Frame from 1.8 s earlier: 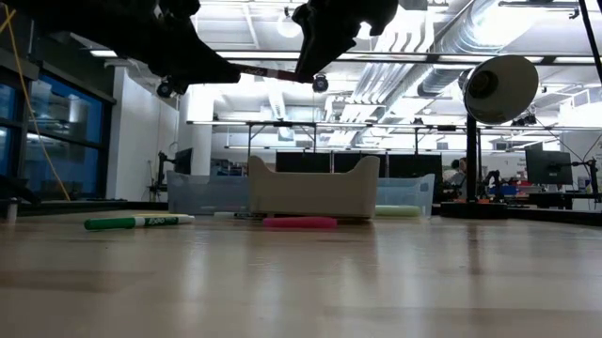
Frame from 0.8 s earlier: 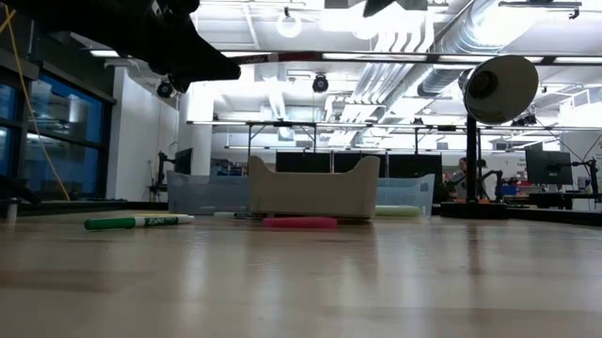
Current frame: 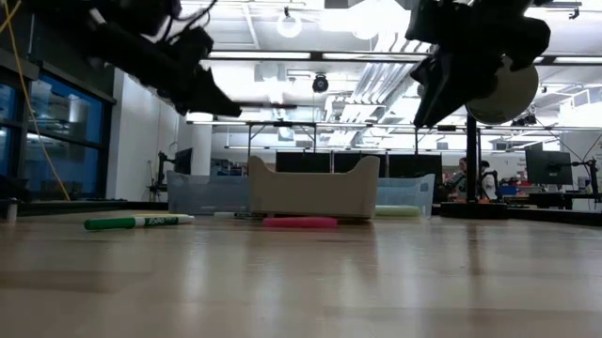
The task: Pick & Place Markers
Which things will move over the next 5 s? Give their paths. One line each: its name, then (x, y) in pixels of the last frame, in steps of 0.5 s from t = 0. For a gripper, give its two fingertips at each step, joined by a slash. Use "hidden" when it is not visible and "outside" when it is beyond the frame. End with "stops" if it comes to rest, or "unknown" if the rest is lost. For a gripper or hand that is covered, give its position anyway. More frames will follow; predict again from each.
red-capped marker: (262, 105) (242, 137) (236, 156) (229, 177) (216, 201) (211, 210) stops
robot's left gripper: (242, 112)/(242, 111) (224, 140)/(224, 140) (221, 158)/(223, 158) (215, 170)/(216, 170) (214, 171)/(218, 169) (224, 164)/(227, 160) (218, 176)/(216, 176) (222, 205)/(219, 208) (229, 210)/(226, 212) (231, 217)/(228, 219) (230, 218)/(228, 219)
robot's right gripper: (428, 124)/(418, 125) (423, 122)/(414, 123) (412, 114)/(404, 117) stops

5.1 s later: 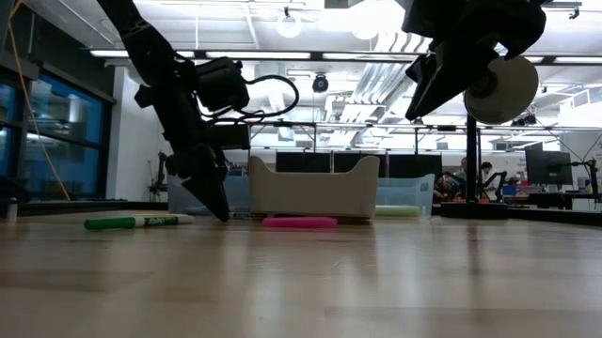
black-capped marker: (251, 216) (253, 217) (252, 218) (261, 203) (269, 189) (297, 157) (351, 99) (365, 82) (364, 85) (340, 105) (294, 127)
beige plastic bin: (313, 190) (313, 190) (324, 191) (324, 192) stops
robot's left gripper: (229, 218)/(227, 219) (225, 220)/(225, 220) (214, 222)/(214, 221) (196, 221)/(195, 219) (206, 206)/(205, 205) (249, 164)/(248, 163) (316, 110)/(315, 109) (331, 95)/(331, 94) (328, 100)/(328, 99) (303, 120)/(303, 120) (257, 126)/(258, 126)
robot's right gripper: (418, 114)/(409, 118) (422, 116)/(412, 120) (423, 118)/(414, 122) (423, 118)/(414, 122) (426, 117)/(416, 121) (409, 140)/(400, 143) (403, 126)/(394, 131) (374, 74)/(369, 80) (372, 70)/(367, 75) (375, 103)/(374, 105) (390, 133)/(387, 134)

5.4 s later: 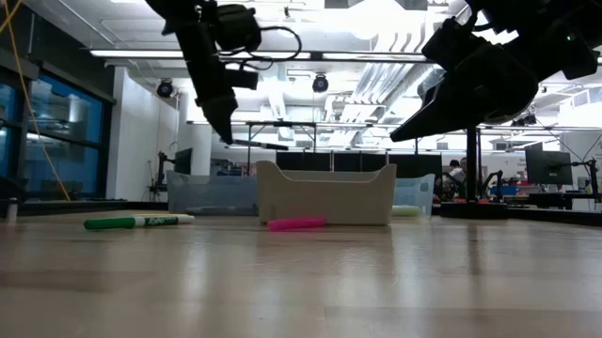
black-capped marker: (257, 145) (236, 165) (229, 171) (223, 180) (227, 194) (234, 208) stops
robot's left gripper: (232, 140)/(232, 140) (215, 158)/(215, 158) (213, 163)/(213, 163) (208, 178)/(208, 178) (207, 179)/(208, 178) (206, 176)/(207, 176) (205, 158)/(206, 158) (199, 149)/(199, 147) (245, 143)/(247, 142) (273, 194)/(278, 194) (277, 204)/(282, 204)
robot's right gripper: (394, 138)/(391, 139) (396, 138)/(391, 139) (395, 138)/(391, 139) (395, 138)/(391, 139) (395, 138)/(391, 139) (396, 138)/(391, 139) (401, 147)/(397, 148) (410, 152)/(403, 154) (422, 161)/(412, 162) stops

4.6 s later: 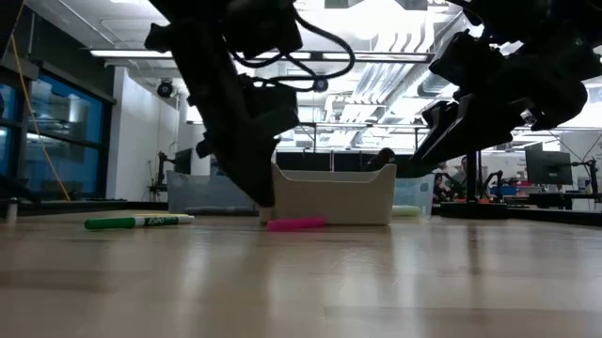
beige plastic bin: (325, 195) (325, 195) (325, 195) (324, 195) (323, 195) (311, 194) stops
robot's left gripper: (269, 202)/(274, 203) (277, 204)/(282, 204) (276, 204)/(281, 205) (276, 205)/(281, 205) (276, 206)/(281, 206) (277, 205)/(282, 205) (277, 207)/(284, 206) (276, 207)/(284, 204) (280, 216)/(288, 216) (302, 226)/(310, 228) (289, 223)/(295, 226)
robot's right gripper: (424, 163)/(413, 164) (424, 163)/(413, 164) (414, 155)/(405, 155) (393, 187)/(386, 181) (376, 207)/(373, 201) (357, 182)/(355, 177) (352, 174)/(351, 167) (374, 151)/(373, 145) (415, 132)/(408, 130) (434, 140)/(423, 138) (440, 146)/(428, 144)

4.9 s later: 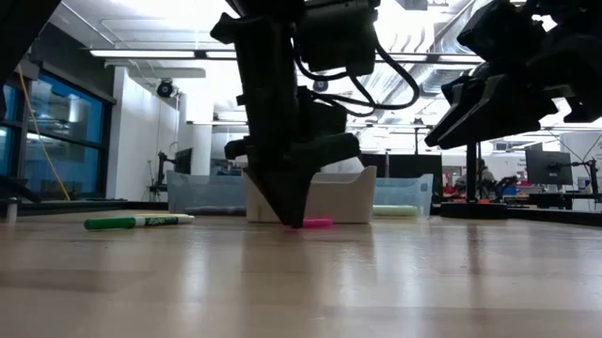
robot's left gripper: (289, 223)/(295, 227) (307, 186)/(315, 187) (324, 166)/(339, 167) (295, 202)/(317, 208) (293, 214)/(315, 221) (296, 213)/(312, 221) (303, 207)/(307, 219) (314, 215)/(314, 227) (313, 212)/(312, 226) (319, 214)/(317, 227) (320, 221)/(315, 231)

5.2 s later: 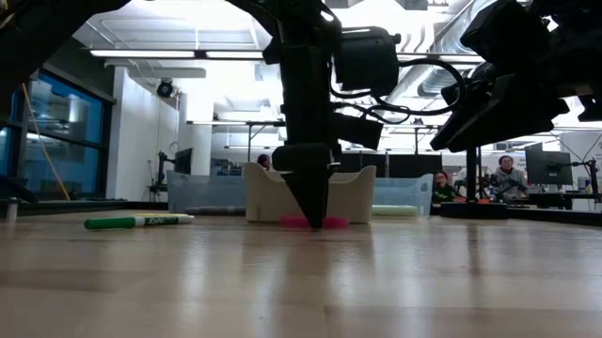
pink highlighter: (314, 222) (310, 223) (312, 209) (307, 181) (295, 157) (288, 130) (277, 108) (292, 122) (294, 146) (302, 158) (309, 157)
robot's left gripper: (320, 222)/(315, 231) (318, 224)/(315, 229) (312, 223)/(312, 224) (317, 175)/(316, 176) (301, 171)/(300, 172) (298, 120)/(298, 121) (279, 112)/(279, 113) (303, 118)/(303, 119) (298, 149)/(298, 149) (307, 159)/(307, 159) (318, 157)/(319, 156)
robot's right gripper: (449, 149)/(434, 148) (449, 150)/(434, 148) (450, 151)/(435, 149) (453, 153)/(438, 152) (481, 183)/(463, 181) (485, 187)/(467, 185) (484, 186)/(466, 183) (481, 185)/(464, 183) (472, 139)/(455, 140) (485, 102)/(472, 106) (491, 106)/(479, 113)

